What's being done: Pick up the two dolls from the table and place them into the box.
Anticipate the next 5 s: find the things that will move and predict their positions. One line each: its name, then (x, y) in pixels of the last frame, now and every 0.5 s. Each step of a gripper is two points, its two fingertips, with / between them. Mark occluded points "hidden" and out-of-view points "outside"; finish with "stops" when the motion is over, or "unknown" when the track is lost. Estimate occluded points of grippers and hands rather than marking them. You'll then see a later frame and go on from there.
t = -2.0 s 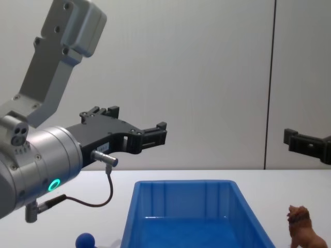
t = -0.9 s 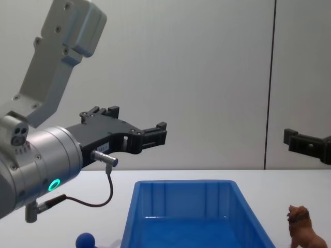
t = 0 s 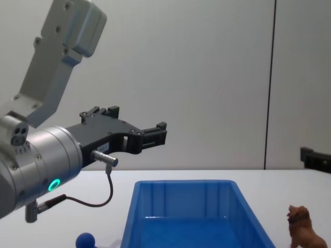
pink toy pig: hidden hidden hidden hidden hidden hidden (327, 182) (303, 175) (246, 184) (192, 245) (184, 245)
robot's right gripper: (302, 154)/outside (321, 185)/outside outside outside outside outside outside (295, 186)/(312, 182) (244, 178)/(260, 173) (219, 184)/(249, 174) (234, 188)/(274, 175)

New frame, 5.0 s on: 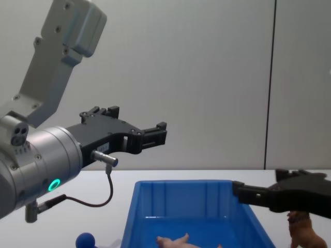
pink toy pig: (184, 245) (184, 245) (184, 245) (184, 245) (184, 245) (184, 245) (187, 246) (194, 246) (201, 246) stops
brown toy lion: (305, 231) (305, 231) (305, 231) (305, 231) (303, 224) (291, 184) (263, 166) (238, 194) (213, 222) (208, 228) (208, 228)
robot's right gripper: (234, 188)/(274, 175) (277, 197)/(322, 186) (295, 228)/outside outside/(324, 242) (304, 247)/(318, 244) (292, 198)/(306, 194) (251, 156)/(264, 153) (201, 152)/(224, 144) (202, 156)/(241, 143) (240, 159)/(282, 146) (269, 163)/(314, 151)

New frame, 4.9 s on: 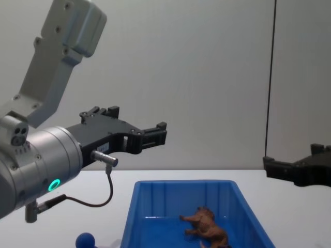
blue gourd-shaped toy: (86, 244) (86, 244) (86, 244) (86, 244) (86, 244) (86, 244) (91, 244) (93, 233) (100, 183) (126, 177) (163, 206)
robot's left gripper: (115, 111)/(160, 128) (102, 124)/(145, 139) (77, 152)/(120, 165) (63, 184)/(105, 197) (57, 215)/(98, 228) (67, 232)/(102, 245) (87, 239)/(102, 245) (89, 224)/(98, 227) (92, 170)/(98, 173) (121, 124)/(125, 126) (159, 101)/(176, 109)
robot's right gripper: (265, 163)/(310, 151) (276, 164)/(322, 152) (279, 165)/(325, 152) stops

